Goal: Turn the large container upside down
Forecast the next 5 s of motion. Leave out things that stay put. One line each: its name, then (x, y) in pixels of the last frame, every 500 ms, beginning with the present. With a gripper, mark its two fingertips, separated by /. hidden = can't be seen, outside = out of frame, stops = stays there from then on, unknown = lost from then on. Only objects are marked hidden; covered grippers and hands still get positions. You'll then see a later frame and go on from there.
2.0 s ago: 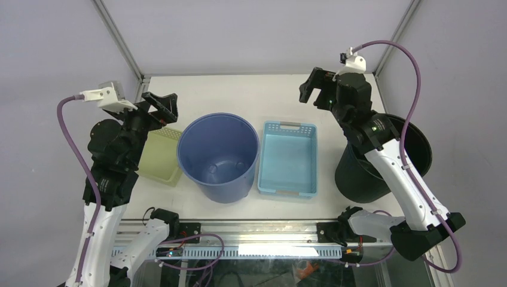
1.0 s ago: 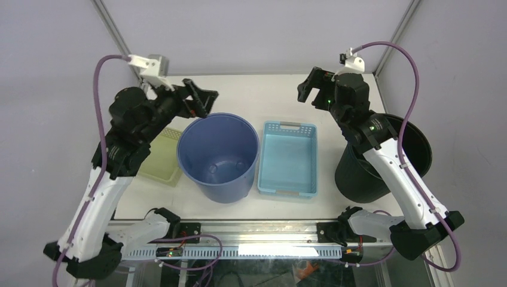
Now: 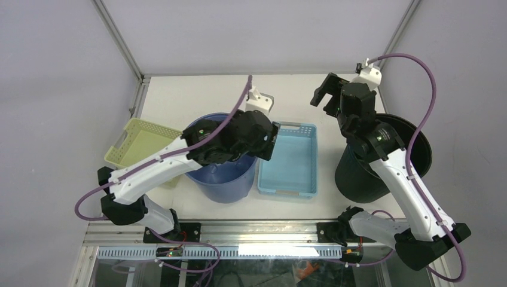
large blue bucket: (219, 157) (219, 157) (215, 122) (213, 84) (241, 75) (258, 86) (267, 95) (268, 95) (272, 93) stops
light blue basket: (288, 159) (288, 159) (295, 158) (300, 158) stops
robot's left gripper: (248, 138)/(270, 146) (257, 147)/(263, 150) (257, 128)/(258, 129) (227, 66)/(228, 66) (241, 49)/(242, 49) (243, 65)/(243, 64) (236, 82)/(244, 75) (229, 82)/(242, 78) (240, 85)/(243, 85) stops
robot's right gripper: (318, 90)/(343, 100) (311, 92)/(336, 101) (323, 93)/(348, 103) (312, 103)/(337, 109) (296, 114)/(317, 119) (298, 108)/(316, 116) (299, 97)/(316, 107) (300, 84)/(316, 96) (296, 83)/(311, 95) (293, 84)/(306, 96) (292, 85)/(304, 96)

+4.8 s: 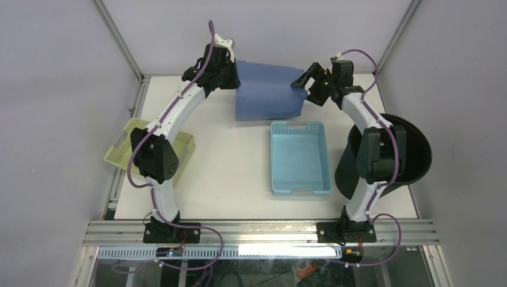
large blue bucket: (269, 91) (269, 90) (272, 79) (267, 82) (262, 84) (255, 84) (234, 77) (223, 74) stops
robot's left gripper: (238, 84)/(239, 84) (237, 86)/(239, 86) (235, 92)/(237, 92) (237, 109)/(239, 109) (220, 102)/(240, 100) (209, 99)/(231, 97) (209, 103)/(230, 101) (203, 111)/(224, 108) (195, 118)/(217, 112) stops
robot's right gripper: (293, 85)/(306, 97) (292, 87)/(304, 98) (295, 68)/(308, 78) (263, 61)/(276, 68) (277, 69)/(295, 76) (286, 64)/(300, 77) (241, 67)/(257, 76) (252, 129)/(276, 127) (266, 156)/(278, 156) (261, 154)/(268, 154) (263, 156)/(271, 156)

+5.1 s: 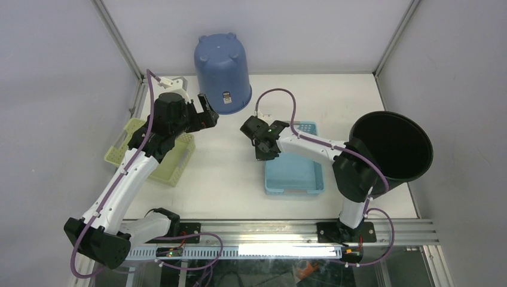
light blue basket: (292, 158) (233, 145) (237, 155) (256, 153) (257, 153) (261, 154) (272, 154) (290, 155) (302, 159) stops
robot's left gripper: (195, 120)/(217, 115) (181, 93)/(206, 88) (183, 88)/(208, 83) (191, 92)/(215, 89) (209, 134)/(229, 128) (216, 155)/(234, 148) (218, 154)/(235, 146) (220, 149)/(237, 142) (222, 146)/(240, 140) stops
robot's right gripper: (264, 158)/(266, 158) (222, 140)/(222, 140) (235, 145)/(235, 145) (258, 143)/(266, 150) (249, 133)/(265, 136) (264, 139)/(270, 138) (281, 138)/(286, 138) (305, 139)/(314, 140) (301, 168)/(315, 169) (301, 172)/(318, 179) (307, 153)/(329, 161)

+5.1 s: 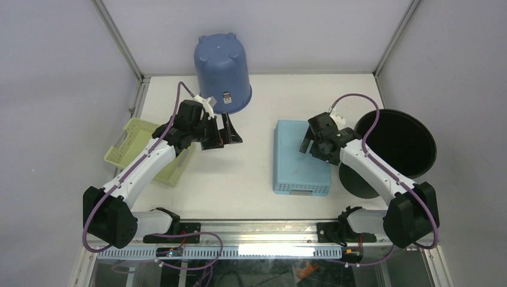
light blue basket: (302, 158) (270, 153) (264, 151) (264, 151) (264, 151) (264, 151) (262, 153) (259, 156) stops
large black bucket: (387, 152) (387, 152) (387, 152) (387, 152) (372, 136) (335, 99) (318, 96) (318, 116) stops
robot's left gripper: (223, 145)/(241, 140) (223, 145)/(241, 140) (239, 143)/(257, 143) (239, 144)/(258, 145) (239, 144)/(258, 145) (238, 143)/(257, 144) (236, 142)/(256, 143) (254, 121)/(272, 122) (275, 93)/(291, 91) (276, 94)/(290, 91) (286, 95)/(295, 90)
robot's right gripper: (306, 151)/(327, 159) (267, 147)/(289, 152) (323, 105)/(351, 113) (355, 127)/(374, 133) (351, 124)/(351, 124) (325, 69)/(326, 70) (328, 87)/(328, 87) (326, 125)/(333, 135) (332, 125)/(345, 138) (346, 110)/(358, 122) (352, 115)/(359, 122)

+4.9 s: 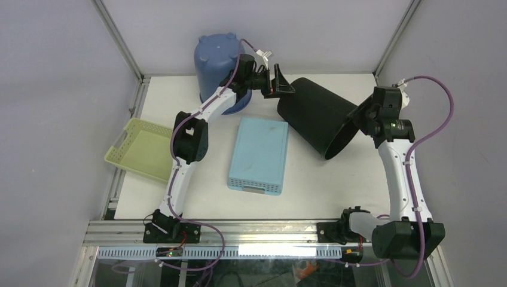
large black bucket: (320, 117) (329, 113) (330, 105) (327, 100) (317, 93) (302, 78) (302, 71) (303, 68) (302, 79) (309, 99) (307, 114)
robot's left gripper: (285, 96)/(295, 91) (294, 94)/(301, 88) (297, 83)/(303, 77) (317, 77)/(320, 75) (336, 93)/(337, 91) (301, 80)/(310, 77) (271, 91)/(286, 89) (262, 94)/(278, 94) (260, 98)/(277, 99) (260, 97)/(276, 97) (266, 95)/(281, 93)
robot's right gripper: (352, 115)/(358, 122) (351, 126)/(357, 133) (349, 128)/(353, 134) (332, 142)/(335, 150) (331, 144)/(336, 159) (338, 116)/(350, 130) (334, 75)/(348, 86) (324, 64)/(337, 72) (317, 80)/(318, 81) (318, 107)/(319, 107) (321, 123)/(332, 133)

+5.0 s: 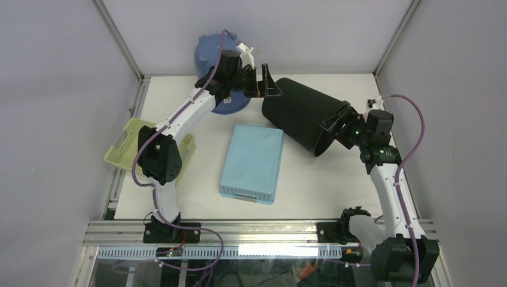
robot's left gripper: (266, 95)/(281, 93) (263, 95)/(277, 93) (266, 100)/(279, 98) (270, 94)/(281, 93) (272, 92)/(282, 89) (274, 95)/(283, 91) (277, 112)/(286, 108) (275, 103)/(284, 102) (254, 95)/(265, 93) (254, 89)/(266, 87) (262, 93)/(273, 90)
robot's right gripper: (321, 123)/(332, 133) (322, 116)/(327, 122) (324, 118)/(324, 118) (324, 121)/(325, 121) (321, 125)/(328, 133) (320, 123)/(326, 132) (315, 122)/(317, 125) (315, 120)/(317, 122) (309, 124)/(309, 124) (311, 124)/(319, 129) (322, 109)/(330, 114)

